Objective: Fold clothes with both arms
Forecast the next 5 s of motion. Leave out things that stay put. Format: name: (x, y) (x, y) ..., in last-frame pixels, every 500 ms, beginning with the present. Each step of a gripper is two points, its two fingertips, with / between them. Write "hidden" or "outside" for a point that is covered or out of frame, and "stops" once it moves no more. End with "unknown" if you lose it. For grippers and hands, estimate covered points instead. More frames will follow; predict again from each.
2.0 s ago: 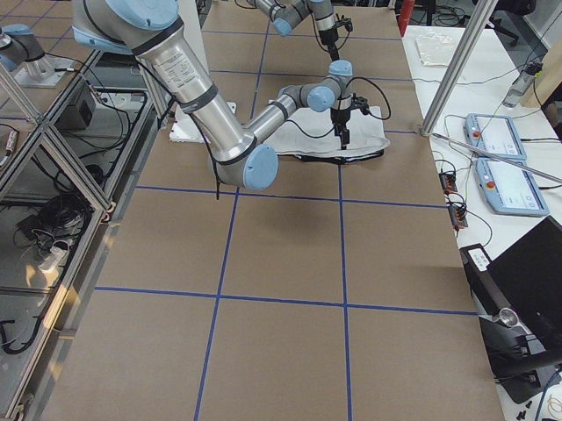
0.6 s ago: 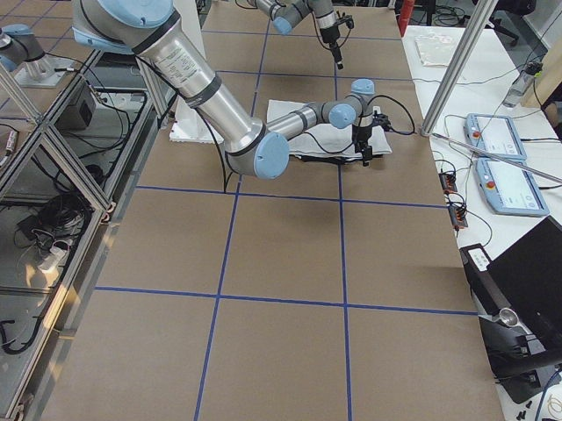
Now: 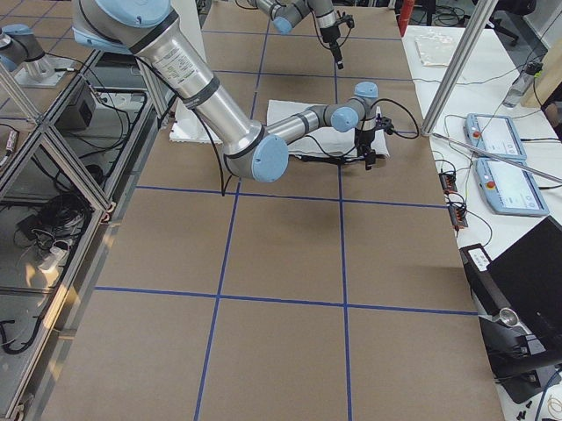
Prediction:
robot's left gripper: (338, 64)/(340, 70) (325, 67)/(328, 72) (290, 83)/(295, 87) (267, 96)/(274, 101) (265, 102)/(272, 108) (268, 104)/(273, 108) (272, 104)/(275, 107) stops
robot's right gripper: (359, 157)/(367, 169) (349, 143)/(357, 158) (326, 132)/(330, 149) (317, 128)/(319, 146) (316, 129)/(318, 147) stops

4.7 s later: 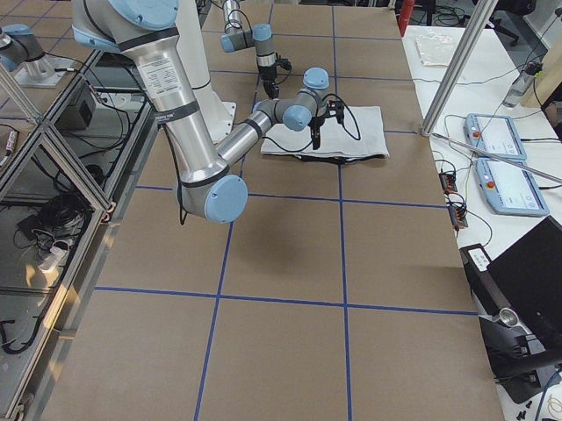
robot's right gripper: (313, 131)/(315, 149) (312, 131)/(315, 149) (311, 130)/(312, 147) (303, 126)/(298, 143) (289, 130)/(279, 144) (279, 137)/(268, 149) (272, 139)/(260, 149) (268, 139)/(256, 150) (273, 139)/(260, 149) stops

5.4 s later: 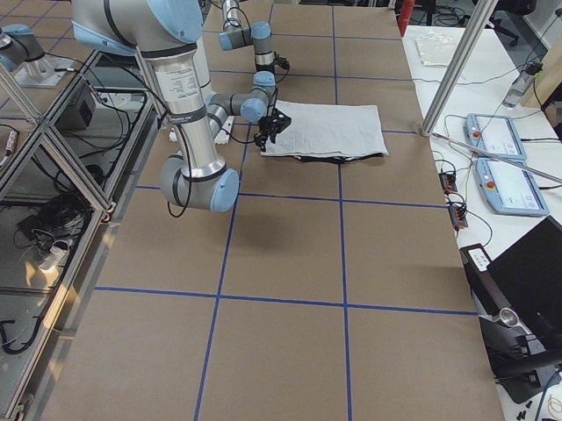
light grey shirt with black trim: (326, 131) (324, 130) (323, 130) (322, 130) (303, 123) (294, 120) (288, 119) (283, 118) (286, 117) (290, 116) (291, 118)
robot's left gripper: (270, 105)/(271, 105) (270, 105)/(271, 105) (271, 105)/(271, 105) (268, 102)/(268, 102) (245, 86)/(245, 86) (231, 65)/(231, 65) (229, 60)/(229, 60) (240, 61)/(241, 61) (265, 62)/(265, 62) (281, 70)/(281, 70) (291, 74)/(291, 74)
robot's right gripper: (273, 142)/(262, 151) (271, 145)/(265, 150) (271, 141)/(270, 142) (269, 135)/(268, 136) (255, 123)/(254, 124) (237, 105)/(236, 106) (231, 96)/(230, 97) (247, 101)/(246, 102) (272, 103)/(271, 105) (295, 102)/(293, 104) (303, 105)/(302, 106)

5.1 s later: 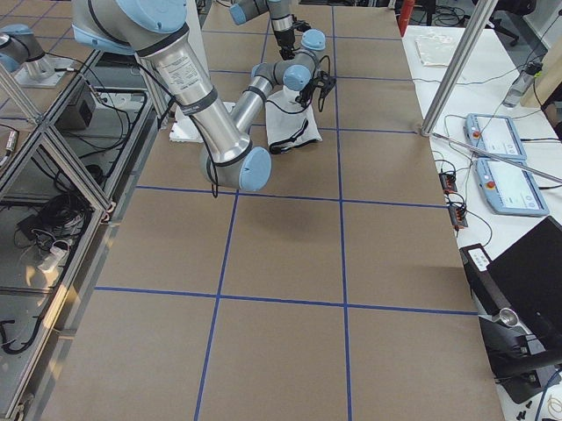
robot's left gripper: (293, 74)/(293, 75) (298, 76)/(299, 76) (311, 64)/(321, 68) (319, 55)/(329, 59) (319, 54)/(328, 59) (318, 54)/(328, 59) (317, 55)/(327, 60) (314, 57)/(323, 62) (323, 45)/(327, 53) (335, 13)/(335, 22) outside
robot's right gripper: (304, 106)/(303, 107) (309, 109)/(307, 111) (321, 104)/(312, 116) (310, 96)/(300, 111) (291, 94)/(282, 109) (291, 95)/(283, 110) (291, 96)/(283, 111) (296, 98)/(289, 113) (323, 125)/(321, 142) (340, 173)/(344, 193) (331, 237)/(341, 263)

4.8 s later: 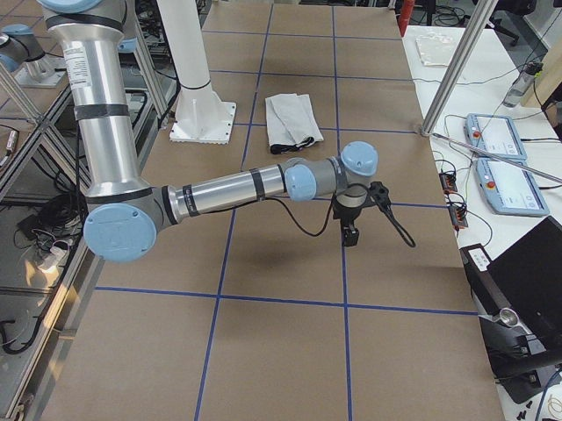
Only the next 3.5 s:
robot's right gripper: (336, 218)/(345, 242) (322, 258)/(332, 287) (307, 277)/(310, 309) (303, 261)/(300, 293) (299, 268)/(295, 299) (299, 277)/(296, 309) stops

